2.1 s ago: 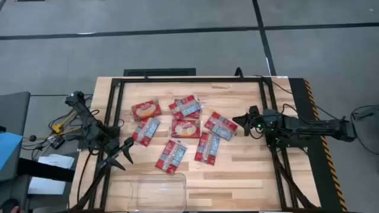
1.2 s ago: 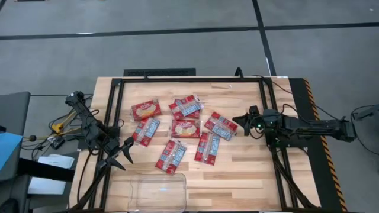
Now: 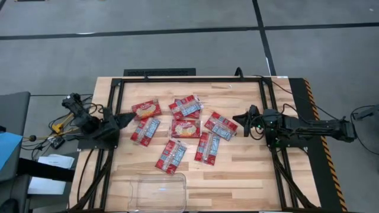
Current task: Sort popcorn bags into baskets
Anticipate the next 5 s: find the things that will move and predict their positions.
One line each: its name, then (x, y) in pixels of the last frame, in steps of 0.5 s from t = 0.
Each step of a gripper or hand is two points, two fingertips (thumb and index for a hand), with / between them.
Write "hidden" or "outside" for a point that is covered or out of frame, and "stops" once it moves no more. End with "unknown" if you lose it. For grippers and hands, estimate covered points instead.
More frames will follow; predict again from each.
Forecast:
robot's left gripper: (135, 111)/(134, 112) (112, 80)/(115, 81) (94, 94)/(83, 105) (94, 53)/(98, 59) (57, 70)/(40, 84) (133, 91)/(139, 98) (144, 103)/(149, 109) (134, 113)/(138, 120) (137, 120)/(139, 127) (137, 115)/(140, 122) (150, 103)/(153, 107)
robot's right gripper: (232, 119)/(233, 117) (233, 116)/(233, 116) (237, 105)/(236, 104) (251, 83)/(252, 80) (218, 91)/(219, 79) (218, 95)/(217, 84) (217, 100)/(217, 89) (214, 102)/(214, 92) stops

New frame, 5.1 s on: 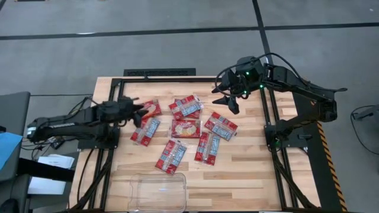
red popcorn bag: (146, 109) (146, 109) (146, 109) (146, 110) (143, 111) (141, 114) (140, 129) (140, 156) (147, 175) (152, 183) (156, 187)
robot's left gripper: (144, 106)/(148, 111) (142, 113)/(147, 119) (150, 109)/(154, 117) (155, 110)/(159, 118) (150, 112)/(151, 113) (150, 110)/(150, 110) (149, 119)/(149, 119) (148, 152)/(148, 152) (154, 171)/(154, 171) (160, 180)/(160, 180) (166, 188)/(166, 188)
robot's right gripper: (212, 103)/(212, 93) (212, 103)/(212, 93) (211, 106)/(211, 96) (211, 104)/(212, 95) (211, 104)/(212, 94) (210, 103)/(211, 94) (210, 103)/(211, 94) (210, 104)/(211, 94) (211, 109)/(211, 99) (211, 115)/(211, 105) (210, 121)/(209, 111)

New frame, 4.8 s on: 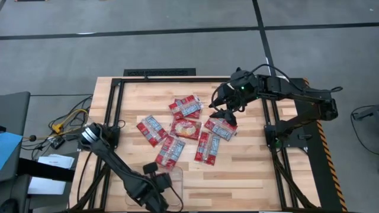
red popcorn bag: (152, 131) (152, 131) (152, 131) (152, 131) (152, 131) (152, 131) (153, 131) (157, 131) (160, 129) (161, 123) (160, 118)
passerby's hand: outside outside outside outside outside outside outside outside outside (60, 4)/(56, 7) (114, 2)/(111, 5)
robot's left gripper: (163, 184)/(163, 184) (166, 192)/(167, 196) (162, 184)/(165, 197) (140, 121)/(147, 127) (136, 119)/(143, 122) (136, 120)/(143, 124) (139, 124)/(145, 127) (145, 128)/(146, 129) (148, 124)/(148, 124) (151, 113)/(151, 113) (153, 111)/(153, 111)
robot's right gripper: (209, 118)/(209, 108) (210, 125)/(209, 114) (211, 126)/(209, 116) (213, 122)/(212, 112) (212, 111)/(211, 100) (209, 104)/(209, 94) (205, 105)/(206, 96) (204, 104)/(205, 94) (204, 104)/(205, 94) (205, 103)/(205, 93) (207, 98)/(207, 88)

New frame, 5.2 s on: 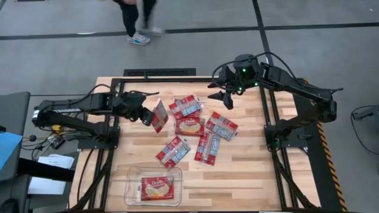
red popcorn bag: (159, 116) (158, 130) (160, 145) (156, 175) (148, 182) (157, 188) stops
passerby's hand: (136, 2)/(133, 4) (199, 10)/(195, 14) (255, 16)/(250, 20) (291, 20)/(285, 24) (321, 47)/(315, 50) (355, 83)/(348, 86) (359, 79)/(351, 79) outside outside outside outside
robot's left gripper: (154, 114)/(154, 114) (155, 125)/(155, 125) (155, 143)/(155, 143) (153, 176)/(153, 176) (140, 184)/(140, 184) (142, 183)/(142, 183) (156, 158)/(158, 160) (165, 119)/(173, 129) (168, 108)/(177, 110) (166, 108)/(175, 107) (173, 108)/(179, 107)
robot's right gripper: (208, 98)/(208, 87) (209, 94)/(209, 84) (209, 95)/(209, 85) (208, 95)/(209, 86) (208, 95)/(209, 86) (208, 95)/(210, 86) (208, 108)/(208, 98) (214, 107)/(215, 98) (220, 99)/(221, 90) (220, 88)/(222, 80) (218, 84)/(221, 76)

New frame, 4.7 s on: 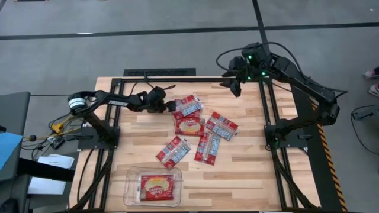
red popcorn bag: (185, 106) (187, 107) (188, 106) (184, 100) (181, 97) (180, 93) (178, 92) (179, 89) (179, 88) (179, 88) (184, 75)
red popcorn bag: (187, 109) (189, 110) (189, 109) (181, 103) (176, 101) (174, 98) (172, 97) (171, 95) (171, 94) (170, 95) (160, 107)
robot's left gripper: (168, 109)/(175, 108) (173, 110)/(178, 109) (178, 108)/(178, 108) (174, 99)/(174, 99) (170, 96)/(170, 96) (167, 93)/(167, 93) (166, 92)/(166, 92) stops
robot's right gripper: (219, 85)/(221, 76) (218, 84)/(221, 75) (218, 84)/(221, 76) (217, 85)/(219, 76) (206, 87)/(209, 79) (197, 80)/(200, 76) (190, 87)/(192, 83) (192, 83)/(194, 79) (188, 90)/(189, 85) (187, 87)/(187, 86) (193, 75)/(193, 75)

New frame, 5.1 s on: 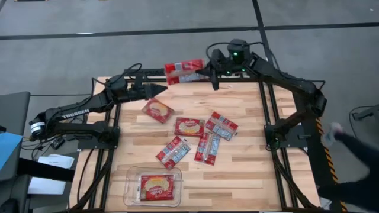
red popcorn bag: (185, 72) (188, 78) (185, 89) (179, 95) (173, 96) (173, 96) (174, 94) (171, 100) (165, 125) (154, 164) (148, 184)
robot's left gripper: (165, 89)/(167, 87) (167, 89)/(164, 80) (168, 93)/(165, 81) (168, 97)/(164, 84) (168, 101)/(164, 89) (167, 97)/(166, 92) (166, 92)/(166, 92) (163, 86)/(163, 86) (159, 118)/(160, 118) (147, 167)/(147, 167) (145, 189)/(145, 189)
robot's right gripper: (195, 73)/(195, 73) (201, 77)/(201, 76) (197, 91)/(197, 90) (189, 94)/(189, 93) (184, 95)/(184, 94) (184, 95)/(184, 94) (183, 94)/(183, 91) (194, 92)/(194, 82) (222, 78)/(228, 64) (225, 78)/(232, 64) (214, 89)/(220, 75)

